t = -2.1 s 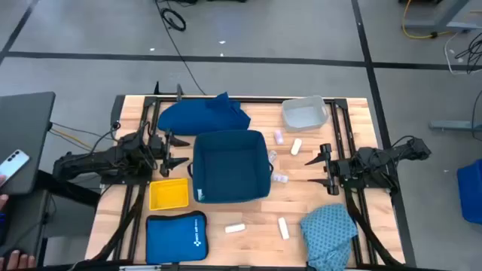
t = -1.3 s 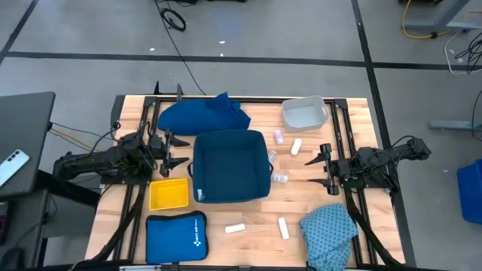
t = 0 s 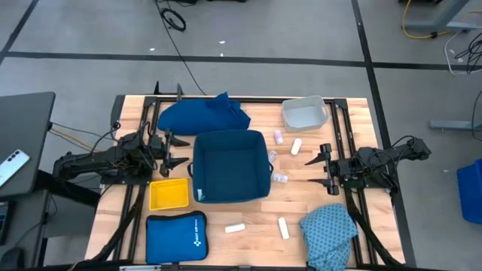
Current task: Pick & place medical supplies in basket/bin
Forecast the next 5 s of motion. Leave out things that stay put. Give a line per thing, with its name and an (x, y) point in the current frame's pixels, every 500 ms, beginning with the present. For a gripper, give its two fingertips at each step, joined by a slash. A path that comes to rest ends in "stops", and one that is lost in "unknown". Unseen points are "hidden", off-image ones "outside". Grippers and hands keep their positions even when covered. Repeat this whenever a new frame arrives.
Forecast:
robot's left gripper: (191, 145)/(190, 158) (191, 145)/(190, 158) (191, 145)/(190, 158) (191, 145)/(190, 158) (191, 144)/(190, 157) (190, 141)/(189, 153) (190, 137)/(191, 149) (193, 137)/(196, 150) stops
robot's right gripper: (307, 181)/(304, 165) (307, 180)/(304, 165) (309, 181)/(304, 166) (313, 177)/(306, 164) (305, 162)/(305, 149) (306, 145)/(311, 135) (304, 147)/(309, 137) (297, 157)/(301, 146) (292, 155)/(299, 142) (299, 157)/(297, 143) (301, 152)/(295, 140)

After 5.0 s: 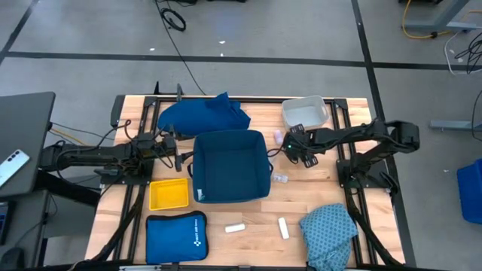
robot's right gripper: (300, 152)/(295, 140) (298, 154)/(294, 146) (292, 154)/(292, 153) (290, 136)/(290, 135) (303, 115)/(303, 114) (305, 116)/(305, 114) (303, 121)/(306, 110) (303, 128)/(306, 118) (295, 160)/(297, 149) (288, 182)/(290, 171) (285, 201)/(287, 190)

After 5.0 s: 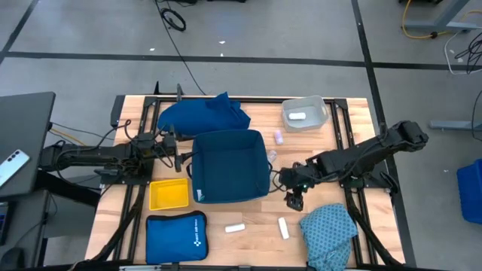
white gauze roll: (283, 228) hidden hidden hidden hidden hidden hidden hidden (257, 232) (240, 240) (253, 239)
robot's right gripper: (285, 201)/(287, 190) (275, 221)/(277, 210) (270, 239)/(271, 227) (285, 240)/(289, 229) (277, 237)/(284, 225) (279, 236)/(286, 224) (283, 229)/(285, 226) (279, 234)/(279, 233) (253, 234)/(253, 232) (236, 242)/(236, 240) (248, 239)/(248, 237)

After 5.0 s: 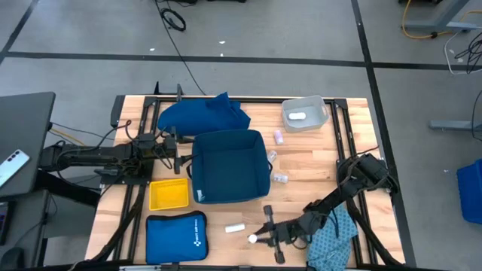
white gauze roll: (253, 239) (255, 196) (263, 157) (276, 124) (296, 111) hidden hidden hidden hidden (299, 124) hidden
robot's right gripper: (248, 239)/(248, 237) (248, 197)/(248, 195) (261, 146)/(262, 145) (275, 118)/(277, 117) (298, 108)/(299, 108) (296, 107)/(297, 106) (299, 109)/(300, 109) (302, 111)/(303, 110) (298, 113)/(305, 108) (289, 110)/(296, 105) (276, 120)/(282, 112)

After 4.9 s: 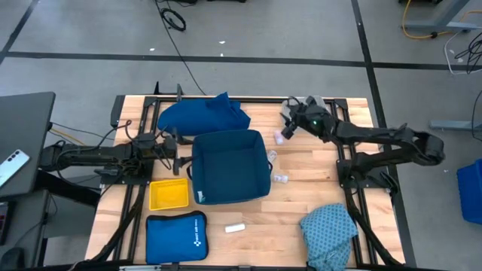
white gauze roll: (235, 228) (235, 228) (235, 228) (235, 228) (235, 228) (235, 228) (235, 228) (236, 234) (232, 239) (214, 246) (219, 245)
robot's left gripper: (198, 144)/(199, 158) (198, 157)/(195, 172) stops
robot's right gripper: (279, 114)/(285, 107) (270, 166)/(270, 155) (255, 203)/(254, 190) (242, 233)/(238, 217) (241, 239)/(237, 224) (240, 237)/(236, 223) (239, 237)/(236, 224) (239, 237)/(239, 235) (234, 241)/(233, 239) (212, 247)/(211, 245) (216, 250)/(215, 248)

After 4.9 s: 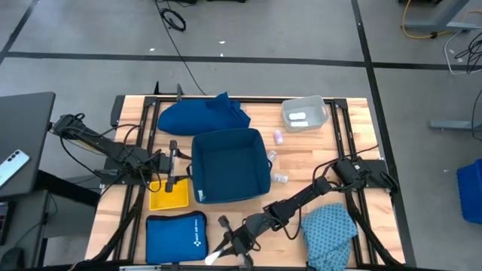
white gauze roll: (213, 257) (241, 197) (267, 146) (286, 114) (297, 105) (299, 106) (300, 108) (300, 109) (300, 109) hidden hidden
robot's left gripper: (196, 160)/(195, 175) (197, 161)/(196, 176) (197, 158)/(197, 174) (197, 152)/(198, 168) (194, 141)/(198, 156) stops
robot's right gripper: (214, 256)/(213, 254) (234, 205)/(234, 203) (266, 144)/(268, 143) (285, 114)/(286, 113) (298, 107)/(300, 106) (300, 113)/(302, 112) (300, 118)/(301, 117) (299, 119)/(301, 118) (297, 119)/(302, 116) (293, 118)/(301, 113) (284, 117)/(291, 110)

